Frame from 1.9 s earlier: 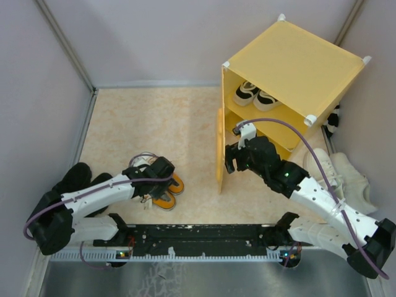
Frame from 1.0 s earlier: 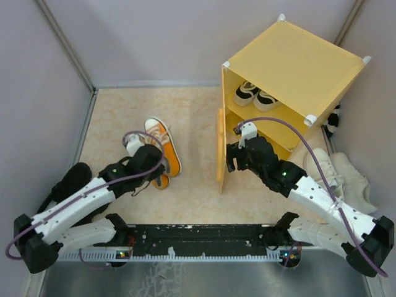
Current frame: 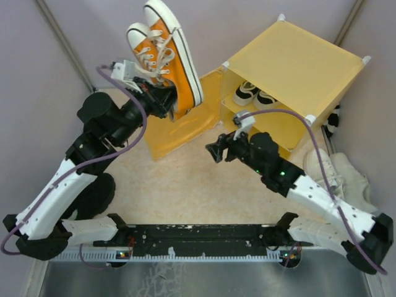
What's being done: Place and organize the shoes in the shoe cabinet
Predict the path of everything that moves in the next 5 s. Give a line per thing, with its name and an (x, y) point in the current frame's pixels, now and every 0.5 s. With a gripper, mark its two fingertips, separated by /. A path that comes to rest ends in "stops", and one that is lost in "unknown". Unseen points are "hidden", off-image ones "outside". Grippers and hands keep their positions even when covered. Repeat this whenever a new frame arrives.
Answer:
orange sneaker: (175, 57) (218, 123) (245, 175) (245, 171) (245, 166) (231, 156) (226, 142) (241, 134) (261, 130) (281, 126) (289, 126)
orange sneaker: (157, 69) (198, 126) (228, 165) (234, 156) (236, 149) (226, 135) (219, 121) (231, 116) (249, 116) (266, 115) (272, 116)
yellow cabinet door: (183, 115) (177, 106) (176, 105) (178, 109) (184, 116) (195, 123) (182, 111) (176, 103) (176, 98) (176, 93) (175, 97)
robot's left gripper: (180, 87)/(180, 87) (213, 142)/(213, 142) (225, 180)/(225, 180) (227, 169)/(227, 169) (229, 159)/(229, 159) (215, 150)/(215, 150) (196, 136)/(196, 136) (240, 135)/(240, 135) (252, 126)/(252, 126) (268, 123)/(268, 123) (277, 121)/(278, 122)
robot's right gripper: (206, 145)/(220, 138) (267, 120)/(287, 119) (268, 122)/(289, 121) (268, 126)/(290, 125) (268, 124)/(290, 122) (267, 123)/(289, 121) (266, 124)/(288, 122) (267, 124)/(289, 121) (272, 123)/(295, 121) (273, 124)/(296, 122) (274, 125)/(298, 123)

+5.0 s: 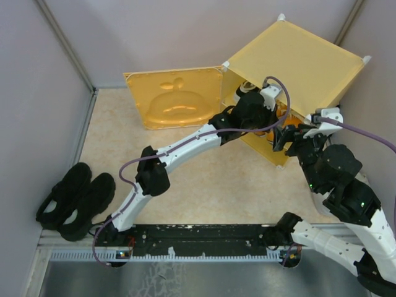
orange sneaker: (290, 126) (293, 129) (294, 130) (294, 130) (295, 130) (295, 130) stops
orange sneaker: (272, 116) (272, 121) (273, 121) (273, 122) (274, 122) (275, 120) (277, 119) (277, 118) (278, 116) stops
yellow cabinet door: (175, 98) (177, 106) (181, 111) (186, 116) (187, 118) (186, 117) (187, 118) (191, 121) stops
robot's left gripper: (278, 121)/(279, 121) (278, 113)/(294, 126) (257, 113)/(273, 128) (234, 136)/(237, 138) (200, 131)/(204, 132) (196, 133)/(200, 135) stops
robot's right gripper: (274, 125)/(298, 123) (274, 125)/(298, 123) (273, 125)/(297, 123) (269, 125)/(293, 123) (256, 128)/(279, 125) (240, 136)/(259, 131) (246, 132)/(263, 127) (258, 126)/(258, 126) (261, 114)/(262, 114) (266, 110)/(267, 110) (267, 112)/(269, 112)

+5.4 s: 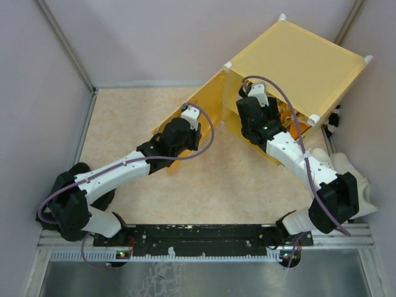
robot's left gripper: (197, 134)/(201, 136) (197, 134)/(201, 136) (198, 136)/(202, 137) (198, 136)/(202, 138) (198, 136)/(202, 137) (198, 136)/(202, 138) (198, 136)/(202, 138) (196, 136)/(208, 141) (198, 137)/(212, 143) (199, 137)/(213, 144) (202, 137)/(215, 144)
robot's right gripper: (264, 118)/(279, 116) (262, 133)/(278, 130) (274, 139)/(289, 137) (283, 139)/(284, 139) (288, 131)/(289, 131) (290, 133)/(291, 133) (284, 132)/(299, 134) (258, 127)/(277, 125) (291, 94)/(315, 98) (339, 123)/(362, 134) (327, 148)/(349, 161)

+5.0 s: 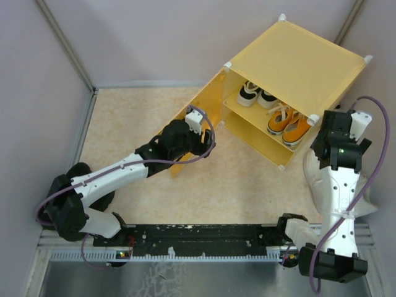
white sneaker: (324, 180) (324, 180) (324, 180) (324, 180) (323, 179) (328, 183) (334, 163) (335, 105) (335, 47) (297, 40) (257, 65)
robot's left gripper: (202, 137)/(215, 144) (206, 138)/(219, 145) (206, 141)/(219, 148) (206, 140)/(218, 147) (205, 139)/(218, 147) (205, 139)/(218, 147) (205, 139)/(218, 147) (203, 138)/(216, 146) (197, 133)/(211, 141) (193, 129)/(207, 136) (183, 127)/(200, 133)
robot's right gripper: (327, 148)/(350, 161) (331, 165)/(348, 182) (323, 170)/(335, 188) (321, 173)/(332, 192) (323, 176)/(331, 191) (329, 180)/(329, 181) (355, 157)/(355, 159) (387, 92)/(388, 93) (352, 53)/(353, 53) (301, 34)/(301, 35) (275, 73)/(276, 74)

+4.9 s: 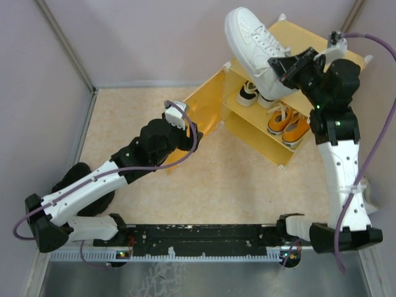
yellow cabinet door: (191, 121) (188, 119) (186, 108) (184, 95) (182, 85) (182, 85) (180, 88) (178, 94) (179, 104) (183, 114) (187, 118)
white sneaker: (260, 54) (251, 93) (238, 122) (226, 148) (216, 170) stops
robot's left gripper: (186, 127)/(202, 133) (178, 125)/(194, 130) (172, 120)/(190, 124) (173, 120)/(190, 124) (173, 120)/(190, 124) (175, 121)/(192, 125) (175, 121)/(192, 125) (179, 122)/(196, 127) stops
robot's right gripper: (272, 60)/(273, 61) (266, 98)/(267, 98) (235, 127)/(236, 127) (236, 154)/(237, 154) (214, 150)/(233, 150) (238, 92)/(263, 92) (316, 66)/(347, 78) (336, 124)/(358, 141) (344, 154)/(359, 175) (342, 163)/(355, 183) (354, 169)/(369, 189)

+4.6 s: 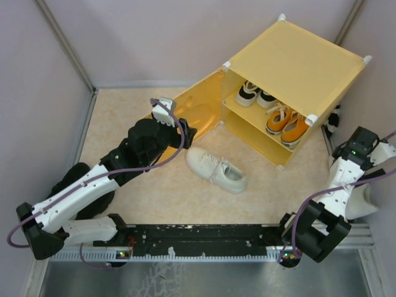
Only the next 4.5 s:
white sneaker: (353, 185) (353, 185) (353, 185) (353, 185) (354, 185) (336, 177) (320, 173) (319, 173) stops
robot's left gripper: (180, 124)/(196, 129) (179, 124)/(195, 129) (177, 123)/(194, 128) (174, 122)/(191, 126) (172, 121)/(189, 125) (172, 121)/(188, 125) (170, 120)/(186, 125) (181, 125)/(197, 130) (185, 121)/(201, 127) (187, 123)/(203, 129)
robot's right gripper: (345, 162)/(358, 182) (355, 172)/(370, 191) (351, 179)/(370, 194) (346, 179)/(366, 192) (356, 187)/(357, 188) (330, 166)/(330, 167) (312, 159)/(320, 171) (310, 166)/(322, 180) (305, 167)/(319, 181) (299, 155)/(312, 167)

